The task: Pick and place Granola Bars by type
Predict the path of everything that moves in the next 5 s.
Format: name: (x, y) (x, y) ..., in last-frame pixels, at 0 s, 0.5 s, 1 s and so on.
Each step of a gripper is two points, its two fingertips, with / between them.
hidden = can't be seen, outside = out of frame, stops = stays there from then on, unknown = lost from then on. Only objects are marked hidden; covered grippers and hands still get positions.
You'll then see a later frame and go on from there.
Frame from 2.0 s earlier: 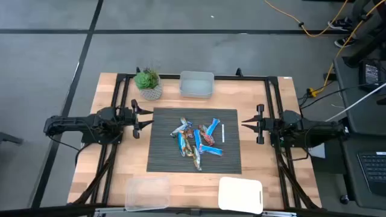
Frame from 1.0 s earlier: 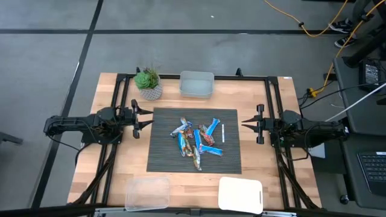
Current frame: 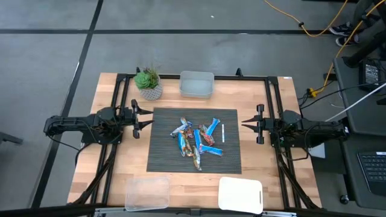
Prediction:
robot's right gripper: (242, 125)/(242, 122) (242, 124)/(242, 122) (247, 112)/(247, 110) (255, 107)/(254, 105) (249, 110)/(249, 105) (233, 115)/(234, 105) (224, 127)/(221, 114) (217, 128)/(212, 117) (215, 130)/(211, 119) (214, 128)/(211, 122) (213, 128)/(212, 127)

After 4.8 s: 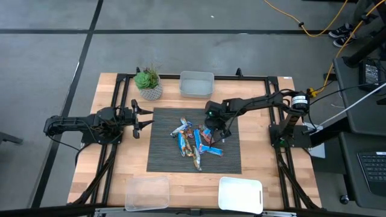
blue granola bar: (211, 128) (208, 116) (219, 87) (221, 74) (212, 58) (204, 51) (201, 59) (198, 67) (198, 72) (198, 77) (197, 84)
robot's right gripper: (212, 129)/(212, 127) (213, 119)/(212, 119) (216, 87)/(216, 87) (222, 78)/(222, 78) (210, 55)/(210, 54) (205, 51)/(206, 50) (203, 71)/(203, 70) (199, 71)/(199, 71) (201, 78)/(201, 78) (201, 79)/(202, 78) (199, 75)/(200, 71)

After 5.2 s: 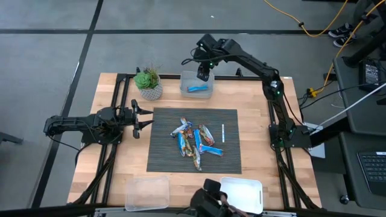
blue granola bar: (211, 150) (211, 150) (211, 150) (211, 150) (211, 150) (211, 150) (211, 150) (211, 150) (210, 151) (209, 152) (206, 142)
robot's right gripper: (198, 73)/(200, 67) (202, 88)/(204, 82) (212, 95)/(214, 86) (224, 111)/(225, 101) (225, 146)/(222, 136) (220, 155)/(218, 145) (209, 150)/(212, 141) (213, 152)/(218, 142) (214, 155)/(218, 145) (214, 154)/(215, 150) (216, 155)/(217, 152)

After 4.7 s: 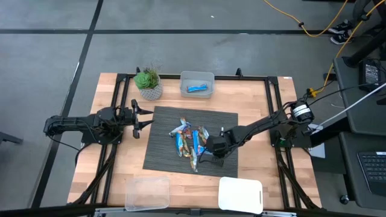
blue granola bar: (208, 152) (204, 136) (203, 118) (207, 91) (206, 70) (204, 65) (200, 70) (198, 74) (199, 76) (204, 82) hidden
robot's right gripper: (214, 155)/(215, 154) (215, 149)/(215, 148) (210, 123)/(210, 121) (214, 100)/(215, 99) (210, 72)/(210, 71) (208, 69)/(209, 68) (202, 76)/(203, 75) (203, 79)/(204, 77) (203, 79)/(204, 77) (200, 79)/(203, 73) (200, 88)/(203, 82)

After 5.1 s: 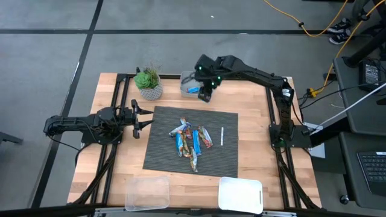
robot's right gripper: (201, 93)/(204, 87) (206, 105)/(209, 99) (208, 126)/(210, 120) (208, 132)/(211, 125) (204, 141)/(210, 132) (203, 143)/(210, 135) (201, 141)/(208, 135) (202, 143)/(209, 137) (203, 144)/(210, 137) (206, 142)/(209, 139) (209, 140)/(211, 138)

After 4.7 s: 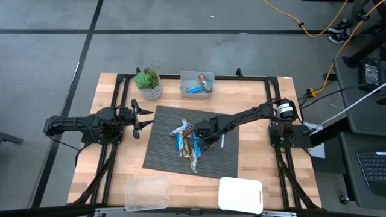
red and brown granola bar: (206, 138) (209, 130) (213, 122) (225, 99) (224, 82) (211, 71) (206, 66) (202, 64) (201, 72) (200, 80) (200, 86)
robot's right gripper: (208, 142)/(210, 139) (210, 138)/(211, 137) (215, 130)/(216, 128) (229, 107)/(230, 106) (227, 91)/(228, 89) (215, 77)/(216, 76) (207, 69)/(208, 69) (205, 70)/(206, 69) (202, 77)/(203, 76) (201, 81)/(201, 80) (200, 82)/(203, 77)

